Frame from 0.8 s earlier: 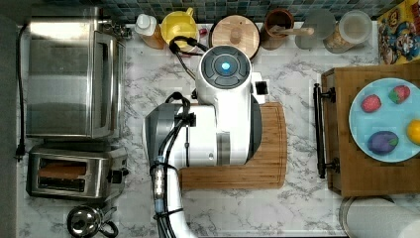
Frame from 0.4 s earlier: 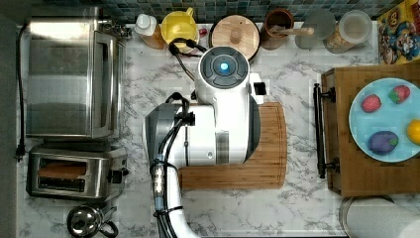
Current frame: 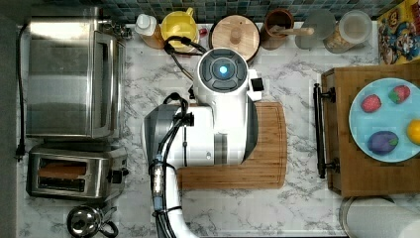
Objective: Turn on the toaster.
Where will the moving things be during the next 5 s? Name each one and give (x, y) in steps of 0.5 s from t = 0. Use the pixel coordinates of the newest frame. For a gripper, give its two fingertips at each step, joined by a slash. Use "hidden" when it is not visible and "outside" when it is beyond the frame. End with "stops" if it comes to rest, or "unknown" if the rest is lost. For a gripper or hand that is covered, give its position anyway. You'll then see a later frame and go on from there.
gripper: (215, 108)/(210, 105) (191, 119)/(185, 117) (158, 140)/(152, 139) (140, 160)/(134, 160) (121, 166)/(115, 167) (116, 174)/(110, 175) (118, 166)/(112, 167) (115, 175)/(110, 175) (115, 175)/(109, 175) (120, 171)/(114, 172) (122, 170)/(117, 170)

